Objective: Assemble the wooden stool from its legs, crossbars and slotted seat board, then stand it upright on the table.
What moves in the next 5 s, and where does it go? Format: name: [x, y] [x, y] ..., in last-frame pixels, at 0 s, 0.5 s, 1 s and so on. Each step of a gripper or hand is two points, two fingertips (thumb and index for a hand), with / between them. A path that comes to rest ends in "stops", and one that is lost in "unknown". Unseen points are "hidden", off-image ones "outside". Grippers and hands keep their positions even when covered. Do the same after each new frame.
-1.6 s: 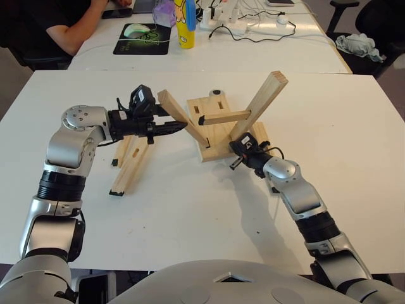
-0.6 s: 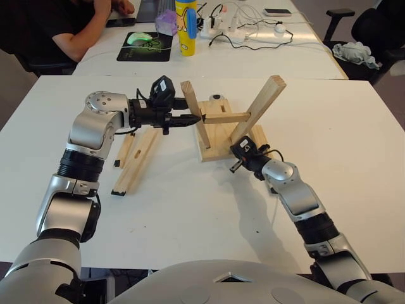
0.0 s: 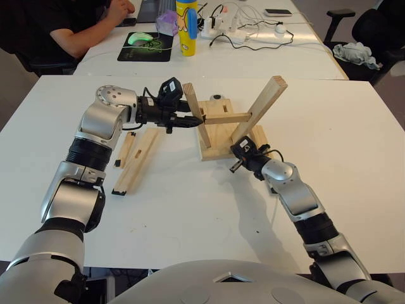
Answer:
left gripper: [197, 107]/[204, 122] [199, 107]/[205, 122] [200, 107]/[207, 122] [202, 108]/[208, 122] [197, 110]/[204, 123] [200, 112]/[206, 125] [201, 112]/[207, 126] [201, 111]/[208, 124] [178, 98]/[191, 112] [154, 68]/[174, 80] [152, 0]/[174, 0]
right gripper: [231, 147]/[233, 149] [226, 129]/[228, 133] [221, 112]/[223, 116] [216, 94]/[218, 99] [213, 109]/[215, 113] [215, 109]/[216, 113] [230, 133]/[231, 136] [224, 148]/[226, 151] [220, 148]/[221, 150] [217, 146]/[219, 147] [217, 145]/[219, 147]
hand on the left: [124, 3]/[129, 4] [127, 5]/[131, 6] [129, 7]/[134, 9] [132, 9]/[136, 11] [125, 11]/[130, 15] [126, 9]/[130, 13] [127, 9]/[131, 13] [127, 10]/[132, 14] [124, 11]/[129, 15] [121, 13]/[127, 16] outside
hand on the right: [128, 10]/[135, 10] [129, 9]/[135, 9] [129, 8]/[136, 8] [130, 6]/[136, 8] [123, 8]/[129, 9] [124, 6]/[130, 8] [126, 6]/[132, 7] [125, 6]/[132, 7] [123, 7]/[129, 9] [120, 8]/[126, 10] outside

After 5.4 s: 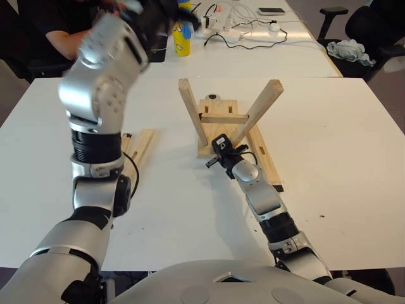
slotted wooden seat board: [218, 127] [216, 127] [218, 126] [219, 125] [220, 124] [221, 124] [215, 123] [211, 123] [200, 122] [205, 129] [209, 137]
wooden stool leg: [193, 112] [192, 112] [192, 111] [193, 111] [194, 110] [194, 110] [186, 107] [178, 103] [158, 90] [168, 87] [178, 83]
wooden stool leg: [256, 113] [254, 112] [255, 112] [257, 111] [259, 111] [259, 111] [250, 111] [239, 112] [203, 114] [189, 115] [174, 117]
short wooden crossbar: [224, 118] [222, 118] [223, 118] [225, 117] [226, 117] [226, 117] [217, 115] [208, 114] [181, 106] stops
wooden leg with black tip: [265, 156] [264, 155] [265, 155] [266, 155] [267, 155] [269, 155] [267, 155] [267, 155] [269, 155] [274, 156] [279, 157]
left gripper: [161, 0]/[184, 0] [180, 0]/[204, 0] [165, 30]/[181, 31] [150, 59]/[159, 62] [135, 89]/[136, 94] [157, 88]/[157, 93] [171, 142]/[173, 144] [200, 157]/[199, 159] [192, 145]/[192, 148] [187, 143]/[187, 146] [181, 142]/[181, 145]
right gripper: [216, 144]/[218, 146] [215, 144]/[217, 146] [247, 140]/[248, 143] [279, 136]/[279, 140] [311, 132]/[310, 137] [282, 104]/[282, 108] [252, 139]/[253, 142] [227, 135]/[229, 138] [185, 140]/[186, 143] [181, 133]/[183, 136] [178, 126]/[179, 128]
hand on the left: outside [120, 13]/[125, 17] [121, 10]/[126, 14] [121, 7]/[126, 10] [121, 3]/[126, 6] stops
hand on the right: [120, 8]/[126, 9] [120, 9]/[126, 11] [121, 6]/[127, 8] [122, 3]/[128, 5] [123, 0]/[128, 2] stops

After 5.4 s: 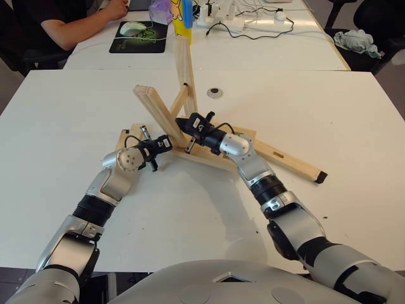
slotted wooden seat board: [213, 143] [214, 149] [214, 149] [214, 150] [210, 153] [208, 156] [212, 151] [209, 154] [206, 157] [208, 157] [211, 157]
wooden stool leg: [186, 80] [198, 80] [208, 80] [207, 81] [210, 84] [217, 86] [219, 82] [227, 89] [236, 95] [239, 96] [241, 96]
wooden stool leg: [162, 118] [162, 112] [166, 107] [165, 106] [162, 106] [164, 104] [168, 99] [172, 99] [176, 99] [179, 99] [182, 99]
short wooden crossbar: [178, 104] [183, 103] [190, 99] [189, 99] [188, 100] [191, 100] [195, 95] [200, 99] [206, 102] [209, 103] [211, 103]
wooden leg with black tip: [283, 158] [286, 156] [287, 156] [285, 155] [279, 151] [267, 148] [268, 143] stops
left gripper: [176, 141]/[177, 144] [177, 136]/[177, 139] [171, 134]/[172, 137] [158, 143]/[158, 146] [180, 158]/[181, 161] [179, 145]/[179, 148] [180, 143]/[181, 146] [182, 144]/[182, 147] [183, 145]/[183, 148] [184, 146]/[185, 149] [186, 147]/[187, 150]
right gripper: [175, 120]/[177, 122] [177, 119]/[178, 122] [206, 120]/[207, 122] [250, 125]/[251, 127] [233, 147]/[235, 149] [222, 157]/[224, 159] [233, 141]/[235, 143] [231, 151]/[233, 153] [230, 160]/[231, 162] [254, 130]/[256, 132] [270, 122]/[272, 124]
hand on the left: [123, 2]/[128, 6] [114, 1]/[118, 3] [112, 1]/[117, 4] [115, 2]/[119, 5] [115, 3]/[120, 6] stops

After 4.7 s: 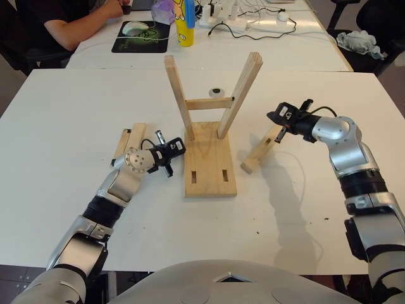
wooden leg with black tip: [267, 143] [268, 143] [274, 149] [279, 153] stops
wooden leg with black tip: [128, 159] [128, 159] [128, 159] [128, 159] [128, 159] [128, 159] [129, 159] [134, 160] [138, 161] stops
short black-tipped wooden crossbar: [121, 147] [121, 147] [121, 147] [120, 148] [119, 149] [119, 148] [121, 148] [123, 148] [126, 148] [125, 149] [119, 126]
left gripper: [185, 146]/[185, 149] [187, 148]/[187, 151] [187, 150]/[188, 153] [185, 151]/[186, 154] [178, 144]/[179, 147] [141, 127]/[149, 130] [97, 141]/[115, 147] [106, 146]/[123, 151] [115, 150]/[131, 155] [118, 151]/[134, 155] [110, 128]/[124, 132]
right gripper: [266, 114]/[268, 117] [274, 126]/[275, 128] [288, 138]/[289, 141] [289, 154]/[291, 157] [277, 169]/[279, 171] [261, 164]/[263, 166] [255, 154]/[257, 156] [254, 155]/[256, 157] [252, 156]/[254, 158] [250, 156]/[252, 158] [244, 139]/[246, 138]
hand on the left: [118, 3]/[123, 6] [118, 3]/[123, 6] [118, 3]/[122, 6] [109, 1]/[113, 3] [97, 0]/[102, 0] [95, 0]/[100, 0] [96, 0]/[101, 0] [97, 0]/[102, 0] [97, 0]/[102, 0] [110, 0]/[115, 1] [117, 1]/[122, 4]

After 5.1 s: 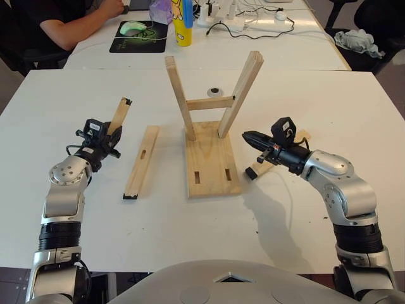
short black-tipped wooden crossbar: [118, 120] [164, 113] [194, 110] [199, 114] [203, 118] [220, 130] [255, 136] [273, 140] [278, 147] [289, 143] [299, 139]
left gripper: [108, 123]/[121, 126] [153, 115]/[166, 122] [183, 111]/[195, 121] [188, 114]/[200, 124] [194, 117]/[205, 127] [189, 117]/[207, 133] [186, 116]/[207, 134] [183, 117]/[204, 134] stops
right gripper: [242, 134]/[245, 133] [221, 115]/[224, 114] [208, 102]/[212, 102] [209, 100]/[214, 99] [209, 97]/[216, 97] [224, 113]/[232, 112] [259, 123]/[267, 122] [275, 127]/[285, 125] [278, 134]/[287, 127] [291, 130]/[301, 126] [306, 126]/[315, 125]

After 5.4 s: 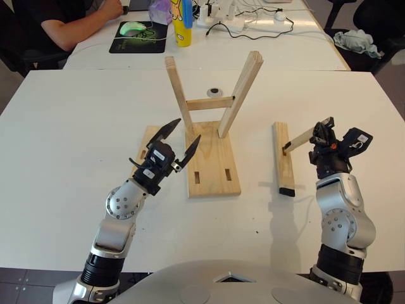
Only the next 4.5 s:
short black-tipped wooden crossbar: [308, 136] [305, 138] [307, 137] [302, 138] [297, 140] [296, 140] [292, 138] stops
right gripper: [318, 123]/[327, 125] [314, 126]/[324, 128] [316, 126]/[326, 128] [309, 127]/[318, 128] [300, 129]/[310, 130] [298, 130]/[308, 130] [291, 127]/[305, 128] [302, 77]/[319, 77] [314, 40]/[328, 40] [311, 51]/[320, 53]

